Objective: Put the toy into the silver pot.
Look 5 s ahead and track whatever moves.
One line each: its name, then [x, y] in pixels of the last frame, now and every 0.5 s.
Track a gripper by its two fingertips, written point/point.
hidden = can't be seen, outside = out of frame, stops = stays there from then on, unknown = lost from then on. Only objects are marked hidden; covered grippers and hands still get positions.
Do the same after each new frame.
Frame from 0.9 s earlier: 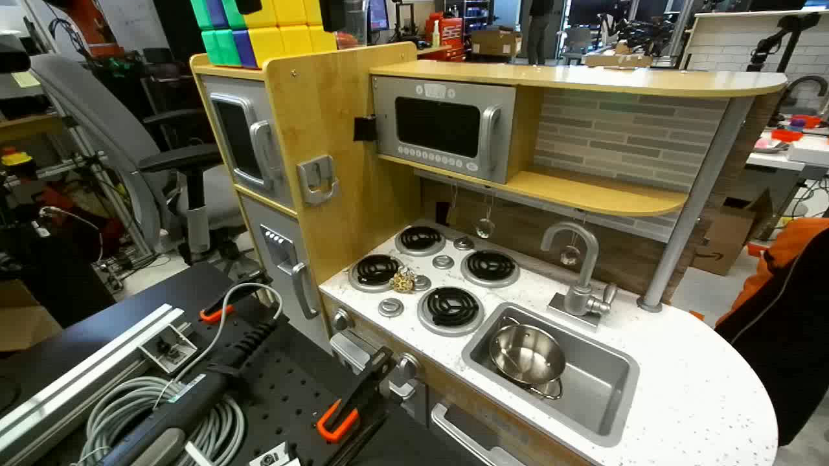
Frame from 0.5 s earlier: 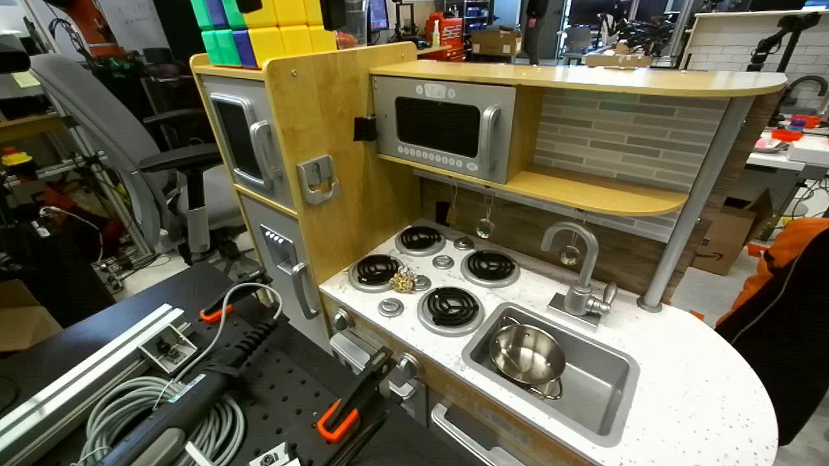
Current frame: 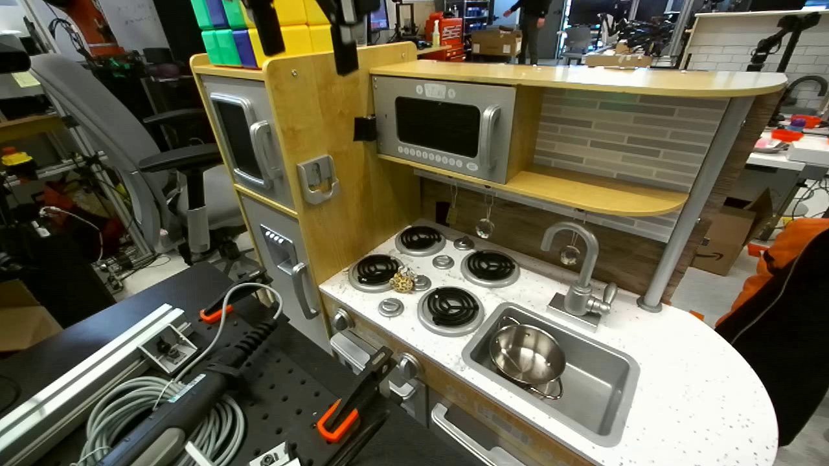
small spotted plush toy: [403, 281] [403, 281] [403, 281] [403, 281] [403, 281] [403, 281] [404, 278] [412, 272] [444, 274] [477, 285] [512, 334]
gripper: [345, 70]/[277, 54] [380, 204]/[337, 181] [411, 233]/[374, 214] [408, 244]/[375, 223] [404, 271]/[380, 251] [416, 281]/[396, 261] [425, 287]/[407, 268] [418, 274]/[412, 265] [413, 271]/[412, 269] [507, 282]/[505, 279] [553, 317]/[551, 312]

